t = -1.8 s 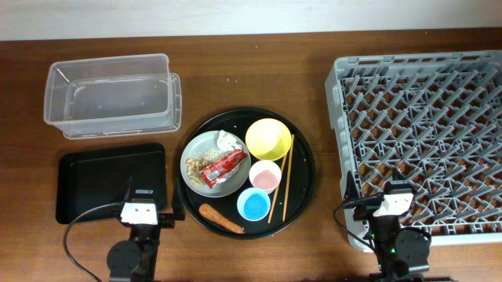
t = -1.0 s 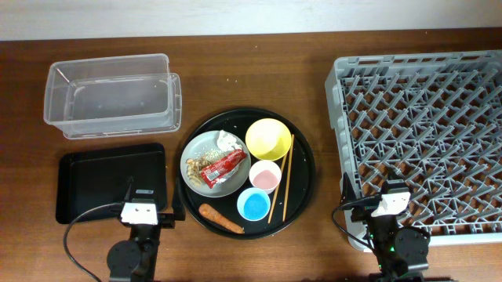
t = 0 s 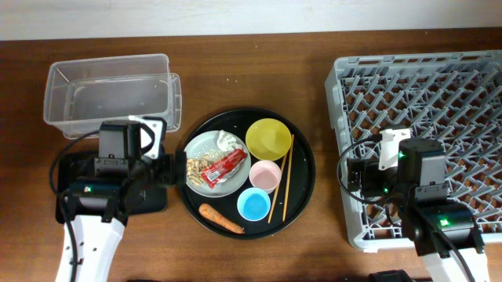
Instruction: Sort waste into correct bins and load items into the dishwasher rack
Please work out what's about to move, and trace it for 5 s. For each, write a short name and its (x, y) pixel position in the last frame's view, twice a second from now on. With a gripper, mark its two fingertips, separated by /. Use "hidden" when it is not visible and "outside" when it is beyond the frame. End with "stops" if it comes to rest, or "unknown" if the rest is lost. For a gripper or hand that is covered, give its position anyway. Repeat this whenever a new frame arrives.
crumpled white napkin: (227, 141) hidden (212, 106) hidden (146, 110) hidden hidden (143, 110) (143, 110) hidden hidden
red wrapper: (223, 167) (223, 167) (223, 167) (223, 167) (225, 166) (199, 115) (176, 99) (160, 96) (160, 96) hidden (160, 96)
blue cup: (253, 204) (253, 204) (253, 204) (253, 204) (253, 204) (253, 204) (253, 204) (253, 204) (255, 205) (257, 143) (285, 123)
robot's left gripper: (144, 160)/(185, 162) (214, 135)/(238, 143) (207, 114)/(207, 114) (128, 99)/(152, 96) (197, 178)/(216, 179) (199, 159)/(199, 159) (128, 102)/(146, 100) (221, 189)/(238, 196) (244, 199)/(248, 202) (240, 171)/(240, 171) (276, 117)/(276, 117)
robot's right gripper: (349, 162)/(391, 158) (350, 162)/(392, 158) (350, 162)/(392, 158) (350, 162)/(392, 158) (350, 162)/(393, 158) (350, 162)/(393, 159) (350, 162)/(393, 158) (350, 162)/(393, 158) (350, 163)/(393, 159) (354, 153)/(398, 152) (290, 140)/(303, 112)

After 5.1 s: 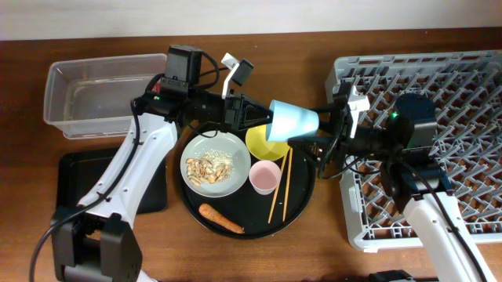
blue cup: (292, 121) (302, 117) hidden (482, 193) (481, 193) hidden hidden hidden (480, 192) stops
pink cup: (265, 176) (265, 176) (265, 176) (265, 176) (265, 176) (262, 178) (260, 143) (265, 111) (269, 116) hidden hidden
robot's left gripper: (276, 117)/(276, 117) (275, 116)/(276, 119) (150, 126)/(171, 123) (150, 126)/(171, 123) (151, 130)/(172, 126) (239, 170)/(259, 177) (236, 132)/(236, 132) (259, 110)/(259, 110) (256, 112)/(258, 113) (127, 140)/(137, 136) (126, 140)/(137, 137)
robot's right gripper: (290, 141)/(300, 115) (292, 136)/(297, 118) (426, 127)/(445, 136) (488, 177)/outside (450, 127)/(480, 153) (357, 127)/(393, 132) (363, 124)/(402, 129) (291, 127)/(296, 104) (279, 128)/(283, 115) outside outside

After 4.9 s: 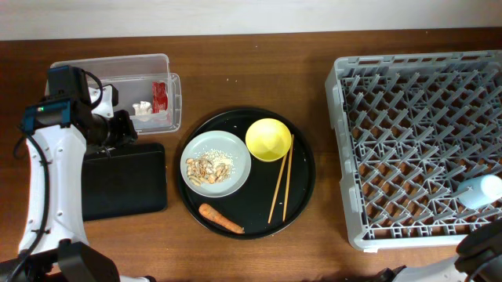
yellow bowl: (268, 139) (268, 139) (268, 139) (336, 109) (437, 64) hidden (433, 117) stops
wooden chopstick: (288, 178) (288, 178) (288, 178) (288, 178) (288, 178) (288, 178) (288, 178) (288, 178) (296, 168) (336, 161) (366, 167)
robot's right gripper: outside (483, 98)/outside (282, 130)/(299, 128) (306, 102)/(306, 102) outside (481, 115)/(481, 115) (427, 112)/(446, 119) (282, 178)/(298, 178) (295, 183)/(295, 183) (372, 153)/(372, 153) (364, 167)/(372, 166)

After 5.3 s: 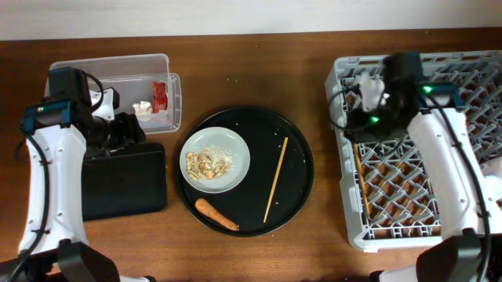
wooden chopstick: (275, 179) (275, 179) (336, 163) (368, 162) (362, 179) stops
grey plate: (215, 160) (215, 160) (213, 163) (213, 165) (213, 165) (213, 165) (206, 165) (172, 166) (137, 168) (132, 164) (128, 155)
rice and nut shell scraps: (208, 164) (208, 164) (206, 168) (206, 170) (206, 170) (206, 170) hidden hidden (127, 178) (125, 181) (119, 182)
robot's left gripper: (120, 147)/(145, 138) (120, 147)/(145, 138) (120, 147)/(145, 138) (120, 147)/(145, 138) (128, 144)/(153, 137) (242, 158)/(266, 163) (246, 173)/(246, 173) (228, 168)/(228, 168) (164, 155)/(164, 155) (140, 151)/(140, 151) (112, 142)/(112, 142)
robot's right gripper: (344, 135)/(358, 133) (272, 177)/(284, 177) (289, 145)/(289, 145) (363, 167)/(364, 167) (317, 140)/(331, 137) (339, 151)/(377, 155) (338, 152)/(376, 156) (340, 153)/(379, 156) stops

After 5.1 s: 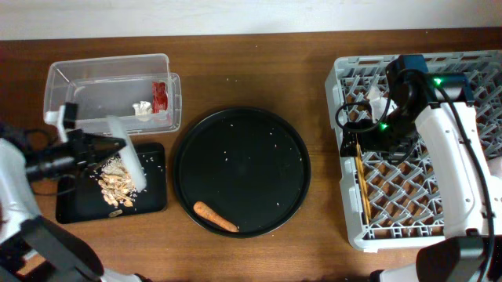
grey plate: (127, 154) (228, 148) (237, 157) (270, 132) (345, 100) (382, 108) stops
carrot: (215, 217) (215, 217) (215, 217) (215, 217) (215, 217) (215, 217) (215, 217) (215, 215) (154, 191) (107, 186) (100, 195)
round black tray: (242, 172) (242, 172) (242, 172) (242, 172) (242, 172) (242, 172) (242, 172) (243, 171) (248, 168) stops
robot's left gripper: (117, 143)/(117, 143) (258, 154)/(258, 154) (146, 146)/(170, 140) (145, 146)/(169, 141) (145, 148)/(169, 142) (143, 148)/(171, 141) (196, 203)/(226, 195) (201, 220)/(227, 210) (195, 177)/(202, 174) (91, 199)/(100, 188) (141, 174)/(181, 172)
robot's right gripper: (342, 154)/(381, 157) (342, 155)/(381, 157) (269, 139)/(304, 131) (271, 162)/(271, 162) (441, 76)/(442, 76) (368, 105)/(380, 103) (367, 125)/(410, 134) (364, 129)/(406, 138) (364, 129)/(406, 138) (364, 129)/(406, 138) (325, 134)/(363, 134)

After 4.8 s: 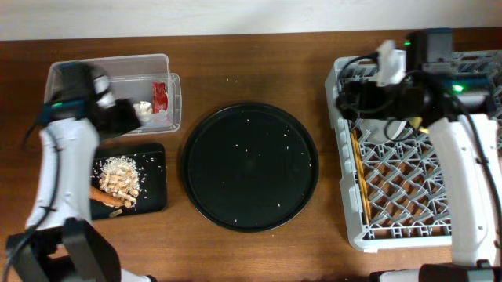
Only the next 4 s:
robot's left gripper: (104, 141)/(129, 126) (121, 176)/(168, 176) (119, 205)/(166, 201) (119, 205)/(166, 201) (119, 205)/(166, 201) (133, 195)/(176, 193) (141, 176)/(183, 182) stops
robot's right gripper: (340, 104)/(379, 106) (337, 153)/(377, 149) (365, 185)/(411, 181) (368, 163)/(411, 164) (364, 169)/(405, 172) stops

